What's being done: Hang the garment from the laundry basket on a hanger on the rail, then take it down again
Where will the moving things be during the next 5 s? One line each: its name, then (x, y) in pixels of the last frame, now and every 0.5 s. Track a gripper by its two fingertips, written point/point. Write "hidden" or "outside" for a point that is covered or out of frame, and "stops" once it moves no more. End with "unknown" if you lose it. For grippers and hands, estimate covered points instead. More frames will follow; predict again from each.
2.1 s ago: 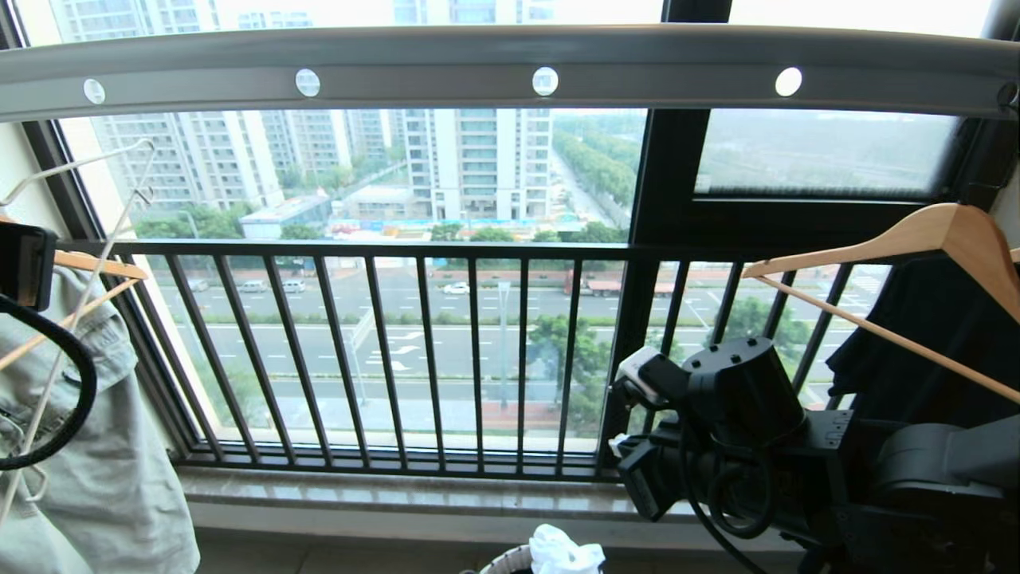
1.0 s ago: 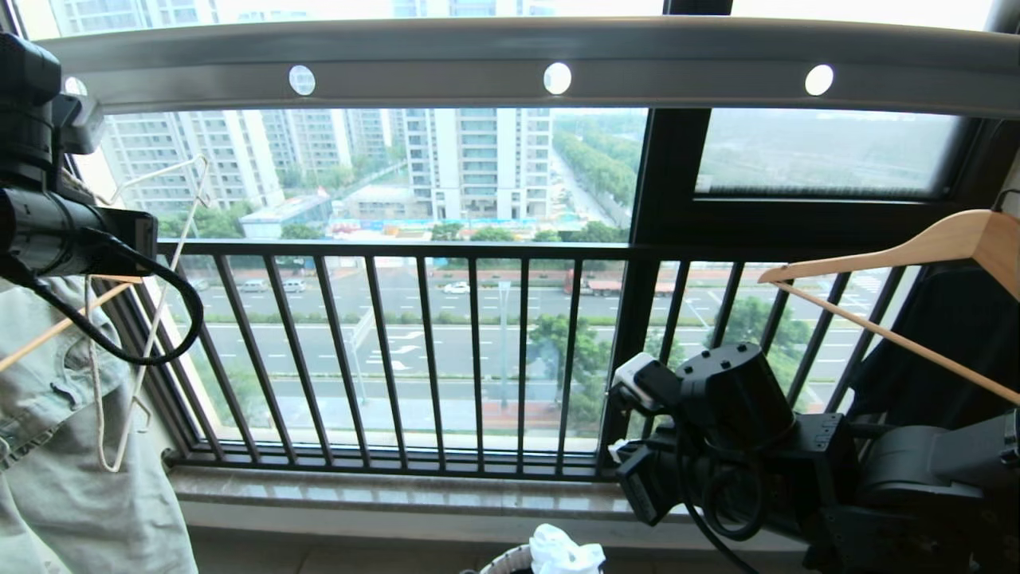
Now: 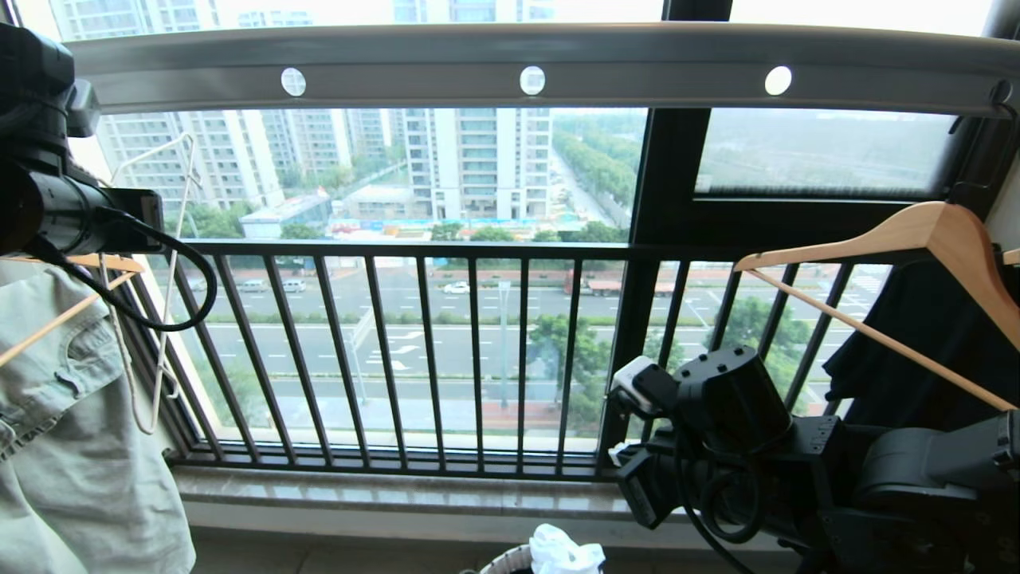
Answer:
white wire hanger: (147, 262) (157, 264) (168, 267) (182, 268) (182, 262) (178, 254) (174, 248) (167, 247) (169, 251) (183, 259) (185, 266)
robot's left gripper: (127, 228)/(134, 228) (139, 229)/(146, 229) (156, 231)/(162, 231) (179, 234)/(185, 234) (164, 223)/(170, 223) (160, 216)/(166, 216) (159, 218)/(165, 217) (138, 216)/(145, 216) (147, 220)/(154, 220) (167, 224)/(173, 224) (175, 231)/(181, 231)

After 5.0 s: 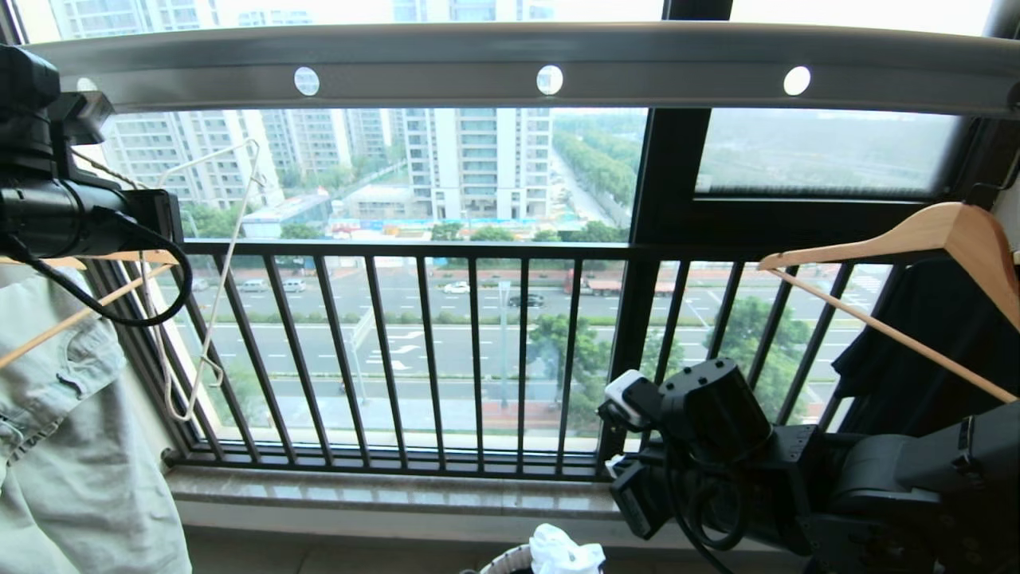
white wire hanger: (185, 266) (182, 266) (188, 262) (143, 264) (140, 271) (101, 279) (140, 274) (132, 272) (154, 271) (183, 271) (194, 277)
robot's left gripper: (175, 231)/(181, 231) (180, 239)/(185, 239) (168, 247)/(201, 245) (121, 226)/(198, 221) (50, 197)/(162, 190) (63, 180)/(134, 178) (227, 304)/(230, 304) (30, 454)/(33, 455) outside outside outside
robot's right gripper: (617, 463)/(618, 462) (617, 463)/(618, 462) (617, 463)/(619, 462) (617, 463)/(618, 462) (617, 463)/(619, 462) (618, 463)/(620, 462) (650, 404)/(652, 403) (822, 337)/(823, 336) outside stops

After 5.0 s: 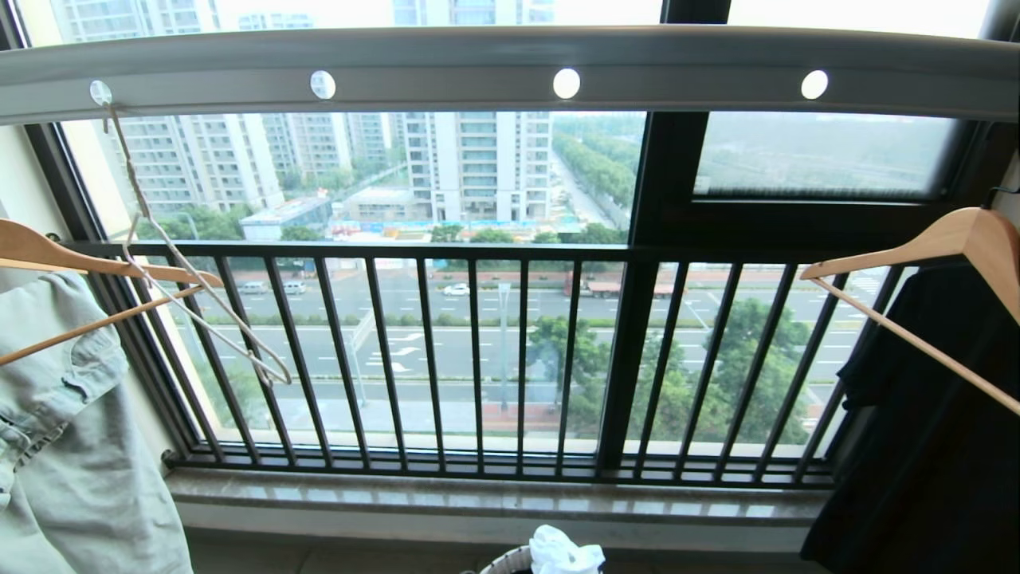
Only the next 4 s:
white wire hanger: (194, 277) (171, 275) (147, 279) (149, 272) (150, 268) (174, 268) (153, 271) (146, 270) (138, 268)

